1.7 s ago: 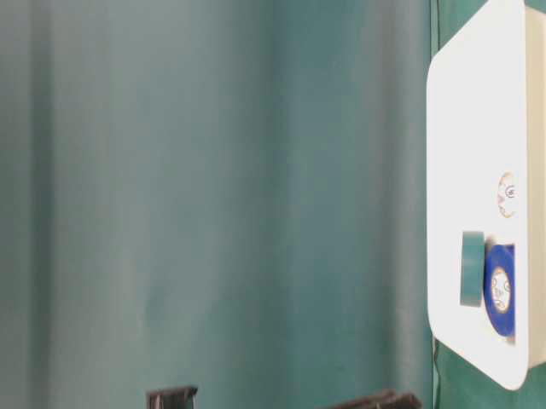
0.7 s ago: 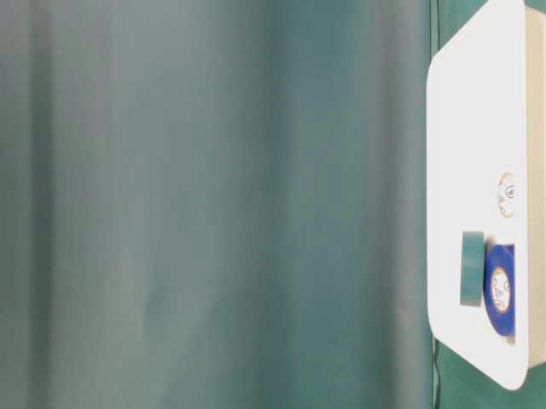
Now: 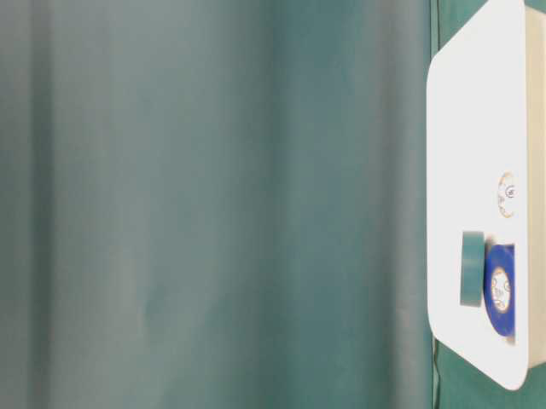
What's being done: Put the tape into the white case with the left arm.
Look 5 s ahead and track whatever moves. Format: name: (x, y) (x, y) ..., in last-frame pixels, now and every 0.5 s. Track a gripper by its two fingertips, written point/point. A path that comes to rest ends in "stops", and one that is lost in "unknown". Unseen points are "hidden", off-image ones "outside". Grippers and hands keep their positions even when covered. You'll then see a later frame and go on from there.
robot's left gripper: outside outside (455, 350)/(500, 396) (483, 183)/(542, 196) (519, 63)/outside outside outside outside outside outside (502, 47)/(521, 41)

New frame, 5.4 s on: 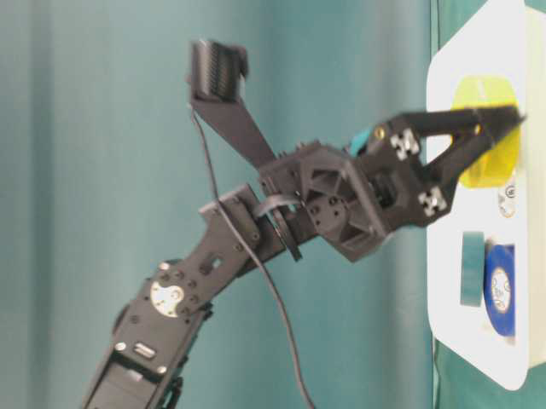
yellow tape roll: (486, 131) (451, 167) (438, 194) (445, 194) (467, 189) (480, 187) stops
robot's left gripper: (485, 122)/(499, 117) (448, 156)/(459, 153) (440, 181)/(450, 178) (440, 184)/(456, 178) (428, 197)/(462, 186) (380, 261)/(410, 266) (382, 358)/(416, 388) outside outside outside outside

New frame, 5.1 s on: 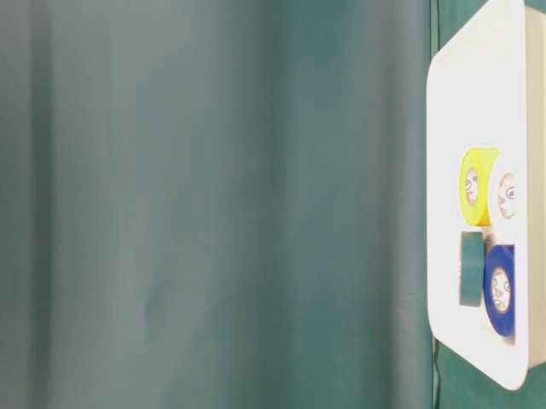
red tape roll: hidden hidden hidden hidden hidden hidden hidden hidden (537, 351) (491, 228) (462, 141)
robot's left gripper: outside outside outside outside outside outside outside outside (516, 324)/(532, 337) (462, 217)/(474, 217) (438, 138)/(448, 134)

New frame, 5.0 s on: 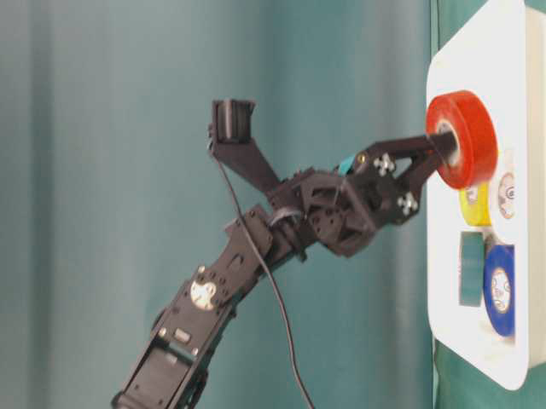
red tape roll: (462, 139) (459, 119) (481, 100) (495, 92) stops
robot's left gripper: (437, 137)/(447, 132) (431, 114)/(441, 108) (422, 122)/(458, 100) (410, 165)/(445, 150) (396, 267)/(432, 275) (398, 371)/(435, 404) outside outside outside outside outside

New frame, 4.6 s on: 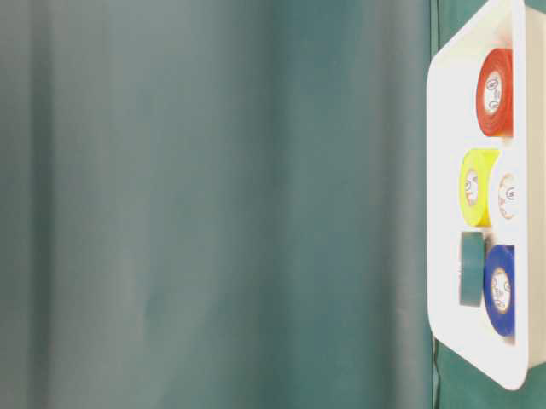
black tape roll: hidden hidden hidden hidden hidden hidden hidden hidden (520, 275) (468, 221) (451, 179)
robot's left gripper: outside outside (518, 360)/outside outside outside outside outside outside (531, 281)/outside (469, 214)/(482, 217) (440, 154)/(451, 153)

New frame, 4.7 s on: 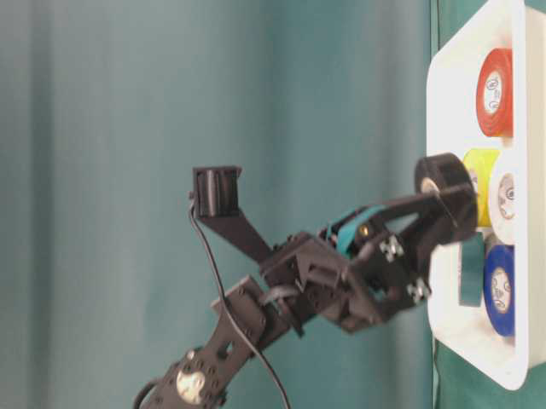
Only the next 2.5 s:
black tape roll: (446, 198) (453, 168) (460, 139) (466, 116) stops
robot's left gripper: (447, 189)/(459, 189) (434, 135)/(445, 132) (430, 117)/(444, 112) (420, 123)/(462, 108) (408, 161)/(450, 154) (410, 241)/(452, 248)

